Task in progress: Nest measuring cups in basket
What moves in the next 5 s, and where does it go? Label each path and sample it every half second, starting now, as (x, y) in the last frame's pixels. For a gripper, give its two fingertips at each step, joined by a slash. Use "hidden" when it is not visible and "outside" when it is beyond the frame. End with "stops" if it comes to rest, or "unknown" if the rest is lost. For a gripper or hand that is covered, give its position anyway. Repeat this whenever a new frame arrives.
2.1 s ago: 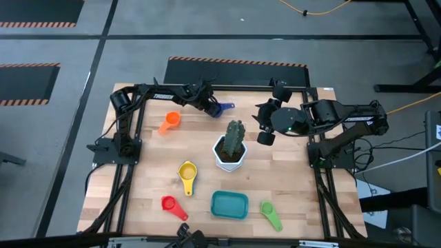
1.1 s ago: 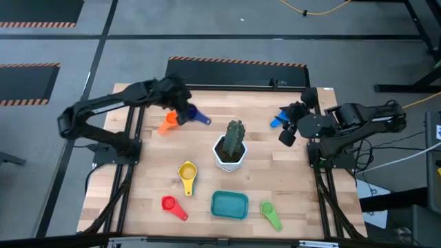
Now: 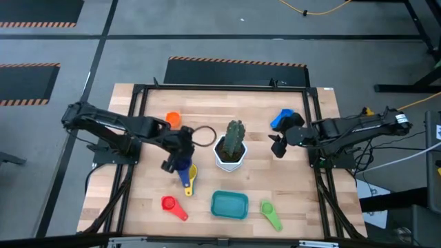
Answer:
navy measuring cup: (183, 169) (187, 174) stops
robot's left gripper: (190, 156)/(190, 156) (193, 162)/(193, 162) (195, 163)/(194, 164) (196, 164)/(195, 165) (194, 166)/(194, 167) (195, 165)/(193, 169) (193, 160)/(191, 163) (186, 117)/(186, 121) (177, 101)/(177, 104) (175, 111)/(176, 113) (175, 110)/(175, 113)

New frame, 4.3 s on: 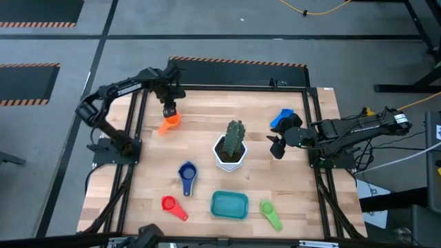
orange measuring cup: (170, 122) (170, 122) (170, 124) (170, 124) (171, 123) (174, 121) (178, 137) (182, 158) (187, 177) stops
robot's left gripper: (175, 107)/(176, 110) (175, 110)/(175, 113) (175, 114)/(175, 117) (174, 116)/(174, 119) (173, 116)/(173, 116) (174, 112)/(174, 112) (174, 121)/(174, 121) (178, 145)/(178, 145) (182, 164)/(182, 164) stops

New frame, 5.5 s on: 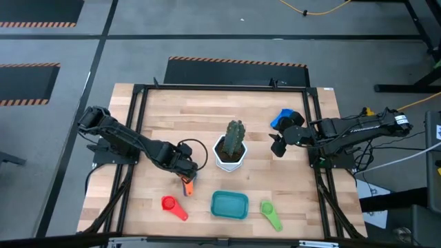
robot's right gripper: (270, 134)/(274, 129) (270, 134)/(274, 129) (275, 120)/(280, 116) (287, 104)/(294, 100) (298, 100)/(304, 98) (302, 104)/(309, 102) (297, 107)/(303, 106) (294, 110)/(300, 109) (293, 115)/(300, 114) (293, 119)/(299, 118) (294, 118)/(297, 118)

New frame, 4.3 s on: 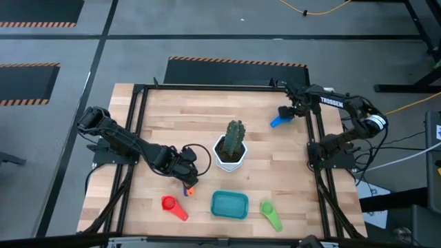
bright blue measuring cup: (283, 118) (283, 118) (284, 119) (286, 120) (289, 121) (281, 113) (265, 100) (249, 87) (238, 85) stops
robot's left gripper: (188, 167)/(191, 170) (188, 167)/(191, 170) (188, 167)/(191, 170) (188, 166)/(191, 170) (188, 166)/(191, 170) (189, 164)/(192, 168) (187, 138)/(189, 142) (198, 102)/(201, 105) (212, 95)/(214, 98) (222, 95)/(224, 97) (225, 94)/(227, 97)
robot's right gripper: (293, 117)/(299, 116) (294, 118)/(298, 118) (295, 118)/(297, 118) (296, 118)/(296, 118) (299, 120)/(299, 120) (296, 105)/(296, 104) (278, 87)/(278, 87) (255, 80)/(255, 80) (244, 78)/(244, 78) stops

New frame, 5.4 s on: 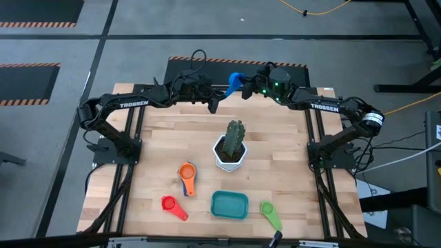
bright blue measuring cup: (234, 84) (234, 84) (233, 85) (229, 83) (212, 86) (196, 118) (191, 146) (189, 168) (188, 173) stops
robot's left gripper: (225, 94)/(227, 96) (225, 95)/(225, 96) (224, 96)/(224, 96) (223, 95)/(223, 95) (208, 95)/(208, 95) (186, 129)/(186, 129) (187, 159)/(187, 159) (186, 184)/(186, 184) (186, 187)/(186, 187) stops
robot's right gripper: (240, 78)/(240, 78) (240, 78)/(240, 78) (240, 78)/(240, 78) (239, 80)/(240, 79) (249, 83)/(250, 82) (254, 89)/(256, 87) stops

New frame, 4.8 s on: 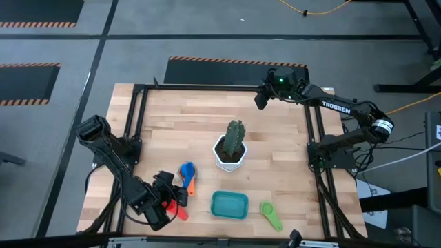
red measuring cup: (174, 207) (174, 207) (174, 207) (174, 207) (174, 207) (174, 207) (174, 207) (174, 207) (173, 209) (173, 213) (175, 218)
robot's left gripper: (186, 188)/(186, 188) (184, 188)/(187, 189) (184, 186)/(188, 188) (182, 189)/(185, 190) (166, 202)/(169, 204) (159, 204)/(163, 205) (160, 203)/(164, 204) (160, 202)/(164, 203) (161, 201)/(163, 202) (163, 202)/(163, 202) (180, 202)/(180, 202)
robot's right gripper: (255, 90)/(257, 89) (255, 90)/(257, 89) (255, 90)/(257, 89) (255, 90)/(257, 89) (258, 96)/(260, 94) (256, 105)/(258, 104) (256, 107)/(257, 106) (256, 107)/(257, 106) (260, 107)/(261, 105) (273, 118)/(273, 116) (271, 141)/(271, 139)

